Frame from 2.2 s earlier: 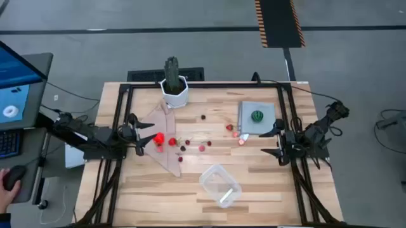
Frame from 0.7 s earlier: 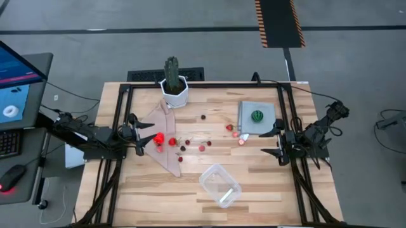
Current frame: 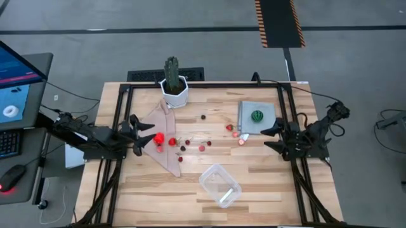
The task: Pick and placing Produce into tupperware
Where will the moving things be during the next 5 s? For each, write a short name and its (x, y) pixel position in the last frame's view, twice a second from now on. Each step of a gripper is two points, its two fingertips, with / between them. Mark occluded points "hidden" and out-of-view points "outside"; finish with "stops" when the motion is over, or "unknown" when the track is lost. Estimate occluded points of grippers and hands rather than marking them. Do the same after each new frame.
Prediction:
robot's left gripper: (155, 125)/(156, 134) (153, 123)/(154, 130) (150, 119)/(151, 127) stops
robot's right gripper: (264, 142)/(261, 132) (264, 131)/(262, 121) (262, 129)/(262, 119) (259, 128)/(262, 118) (247, 132)/(254, 123) (244, 137)/(252, 129) (239, 143)/(246, 134) (238, 147)/(245, 138) (240, 148)/(245, 140) (239, 145)/(241, 142) (237, 143)/(239, 140)

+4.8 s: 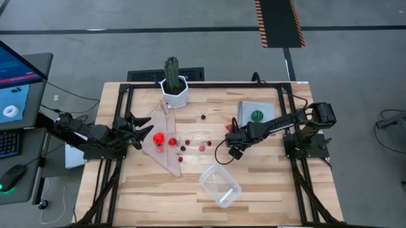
pale pink strawberry: hidden hidden (224, 164) (222, 170) (220, 173) (209, 185) stops
robot's right gripper: (239, 144)/(241, 141) (233, 142)/(235, 139) (225, 160)/(226, 156) (222, 176)/(223, 172) (220, 176)/(222, 168) (222, 165)/(225, 154) (230, 143)/(235, 133) (233, 135)/(238, 126) (234, 134)/(238, 127) (232, 136)/(237, 129) (232, 140)/(236, 133)

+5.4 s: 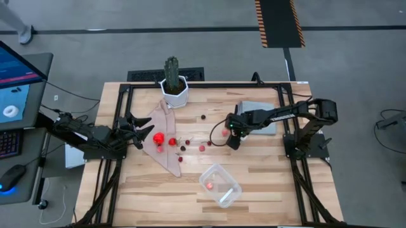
red strawberry with green leaves: hidden (228, 127) (228, 127) (228, 127) (228, 127) (227, 127) (225, 128) (222, 135) (221, 155) (220, 172) (216, 176)
robot's right gripper: (230, 139)/(234, 132) (231, 134)/(235, 126) (232, 129)/(236, 122) (233, 129)/(236, 122) (233, 128)/(235, 123) (233, 127)/(234, 126) (230, 127)/(230, 127) (228, 134)/(228, 134) (225, 156)/(225, 156) (228, 172)/(228, 172) (224, 179)/(224, 175)

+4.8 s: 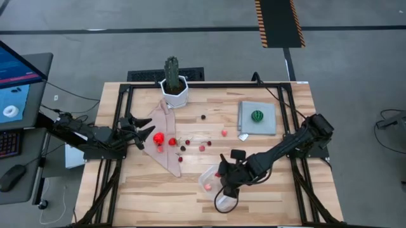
red strawberry with green leaves: (218, 174) (212, 180) stops
robot's left gripper: (152, 119)/(155, 126) (152, 120)/(155, 126) (152, 120)/(155, 127) (155, 122)/(158, 130) (162, 123)/(165, 131) (166, 120)/(171, 127) (171, 120)/(174, 127) (179, 123)/(182, 130) (178, 131)/(181, 138) (177, 132)/(180, 139) (177, 134)/(180, 141)
robot's right gripper: (226, 176)/(226, 174) (222, 179)/(223, 173) (227, 161)/(228, 155) (241, 163)/(241, 156) (251, 166)/(250, 159) (252, 156)/(251, 151) (248, 147)/(248, 142) stops

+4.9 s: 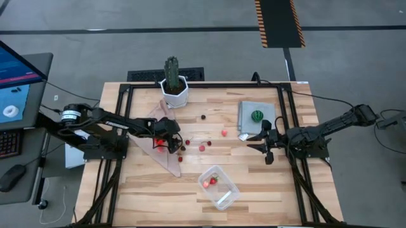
bright red strawberry: hidden hidden hidden hidden hidden (208, 174) (211, 186) (213, 192) (212, 187) stops
robot's left gripper: (177, 133)/(180, 141) (178, 135)/(180, 139) (183, 137)/(183, 137) (195, 141)/(195, 141) (203, 157)/(203, 157) (217, 173)/(217, 173) (218, 178)/(218, 179) (221, 174)/(220, 179) (207, 160)/(207, 165) (179, 141)/(180, 146) (176, 143)/(178, 146)

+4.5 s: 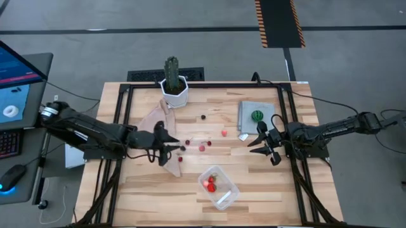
robot's left gripper: (179, 141)/(180, 146) (176, 143)/(178, 146) (180, 150)/(183, 156) (178, 153)/(182, 159) (181, 157)/(184, 162) (180, 157)/(184, 162) (177, 156)/(181, 162) (178, 155)/(181, 160) (181, 157)/(182, 158) (187, 159)/(187, 161) (203, 166)/(203, 168)

